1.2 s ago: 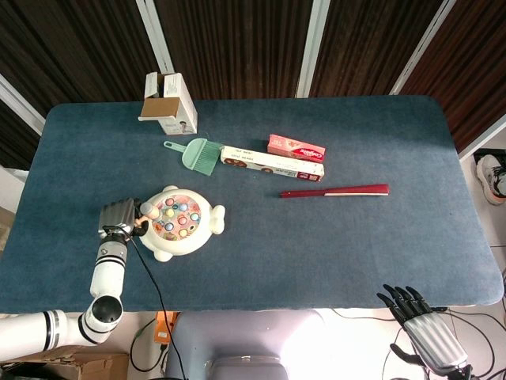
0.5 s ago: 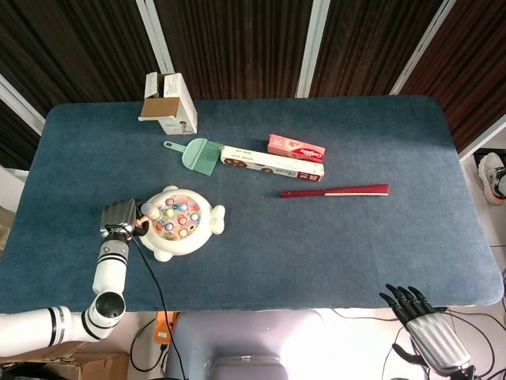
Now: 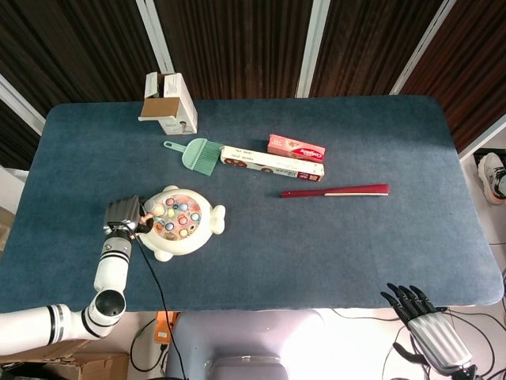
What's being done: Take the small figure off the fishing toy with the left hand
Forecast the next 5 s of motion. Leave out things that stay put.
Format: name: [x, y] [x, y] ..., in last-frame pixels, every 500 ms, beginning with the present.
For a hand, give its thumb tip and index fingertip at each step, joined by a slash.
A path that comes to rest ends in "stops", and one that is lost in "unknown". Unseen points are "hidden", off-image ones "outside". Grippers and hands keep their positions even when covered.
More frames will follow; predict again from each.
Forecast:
small peach toy hammer: [149, 215] [155, 210] [159, 212] [152, 214] [105, 234] [96, 247] [96, 249] stops
left robot hand: [151, 220]/[148, 210] [157, 215]/[153, 206] [161, 216]/[157, 207] [154, 219]/[150, 209] [108, 238]/[103, 228] [99, 251]/[94, 241] stops

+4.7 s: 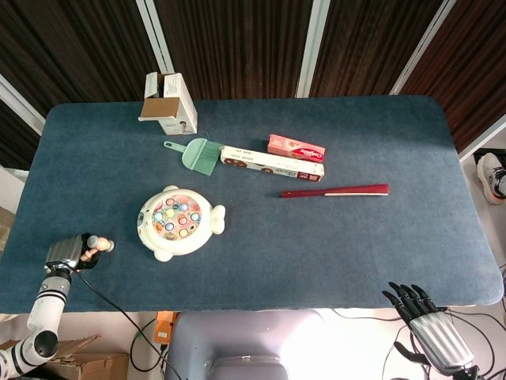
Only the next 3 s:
left robot hand: [97, 254]/[93, 243] [97, 254]/[93, 243] [101, 263]/[97, 239] [103, 267]/[99, 235] [105, 265]/[99, 229] [103, 267]/[95, 221] [96, 271]/[86, 215]

